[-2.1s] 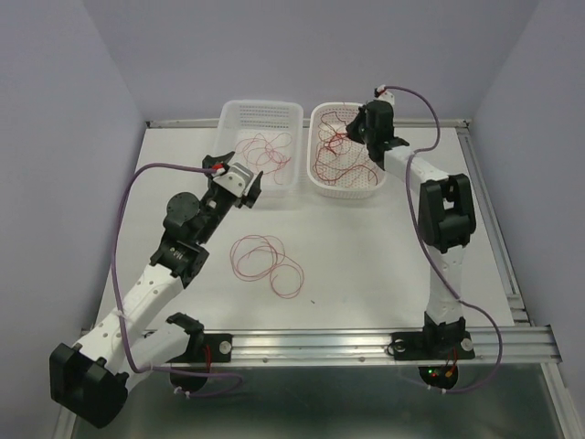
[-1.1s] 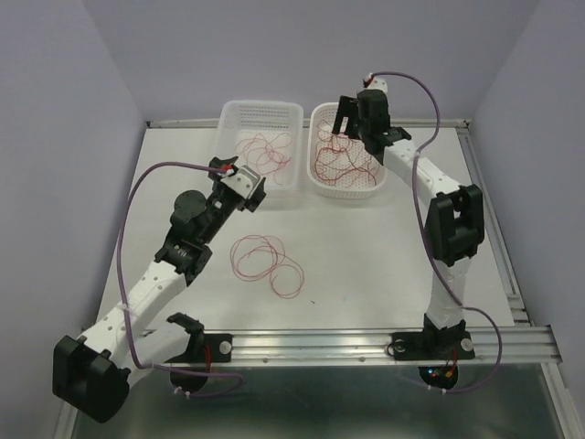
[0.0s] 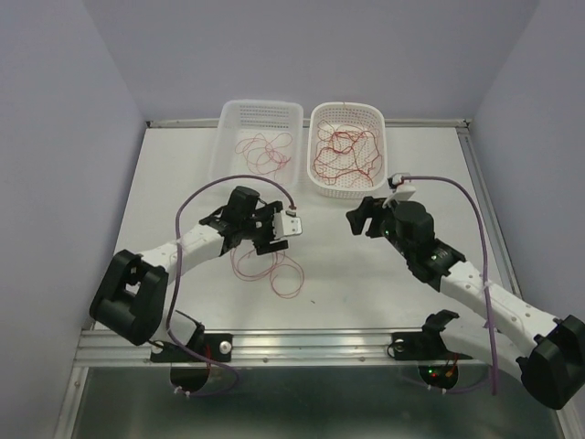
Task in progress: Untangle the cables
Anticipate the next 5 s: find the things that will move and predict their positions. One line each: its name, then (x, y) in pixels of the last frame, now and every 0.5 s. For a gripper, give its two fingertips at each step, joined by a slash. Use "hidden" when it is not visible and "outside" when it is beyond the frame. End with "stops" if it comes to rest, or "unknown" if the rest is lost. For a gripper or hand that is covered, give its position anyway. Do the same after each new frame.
thin red cable: (257, 257) (257, 257) (257, 257) (257, 257) (259, 245) (257, 212) (252, 188) (250, 183) (240, 184) stops
robot's left gripper: (278, 221)/(281, 244) (280, 223)/(281, 240) (272, 229)/(272, 243) (272, 236)/(272, 240) (271, 216)/(271, 216) (261, 154)/(261, 154) (249, 119)/(249, 119) (245, 111)/(245, 111) (218, 104)/(218, 104) (213, 105)/(213, 105) (210, 106)/(210, 106)
robot's right gripper: (347, 212)/(369, 210) (347, 213)/(369, 210) (346, 212)/(368, 209) (346, 212)/(368, 209) (342, 214)/(364, 211) (304, 235)/(315, 219) (244, 233)/(252, 211) (238, 245)/(242, 222) (252, 246)/(259, 221) (255, 260)/(258, 232) (246, 254)/(246, 254)

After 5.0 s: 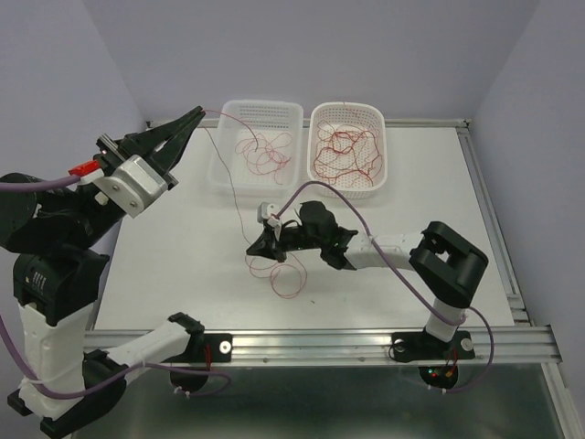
thin red cable: (238, 184) (235, 175) (241, 139) (250, 129) (256, 148) (258, 156) stops
robot's left gripper: (210, 106)/(210, 106) (222, 134)/(222, 134) (217, 89)/(217, 89) (243, 70)/(243, 70) (254, 108)/(254, 108) (248, 130)/(252, 133) (235, 120)/(249, 131) (261, 194)/(269, 223) (278, 226)/(278, 252) (281, 228)/(280, 248) (280, 240)/(278, 251)
robot's right gripper: (246, 254)/(246, 254) (232, 190)/(232, 190) (230, 128)/(230, 128) (253, 105)/(253, 105) (262, 133)/(262, 133) (263, 145)/(273, 141) (266, 137)/(280, 131) (297, 206)/(315, 195) (318, 231)/(336, 221) stops

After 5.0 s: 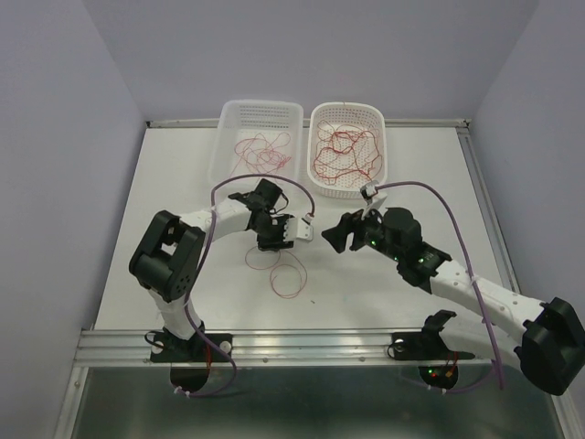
thin red cable: (278, 268) (284, 268) (288, 235) (284, 166) (262, 123) (259, 130) (261, 150) stops
robot's left gripper: (280, 240)/(278, 251) (280, 246)/(280, 246) (278, 207)/(278, 207) (254, 132)/(254, 132) (231, 72)/(231, 72) (235, 78)/(235, 78) (253, 115)/(253, 115) (249, 111)/(260, 123) (240, 118)/(260, 136) (214, 167)/(245, 180) (194, 191)/(227, 196)
robot's right gripper: (320, 234)/(338, 224) (322, 233)/(339, 224) (336, 226)/(354, 217) (337, 225)/(355, 218) (338, 225)/(355, 217) (340, 225)/(358, 218) (344, 225)/(362, 218) (344, 225)/(363, 218) (342, 225)/(366, 217) (346, 224)/(371, 217) (351, 224)/(375, 219)

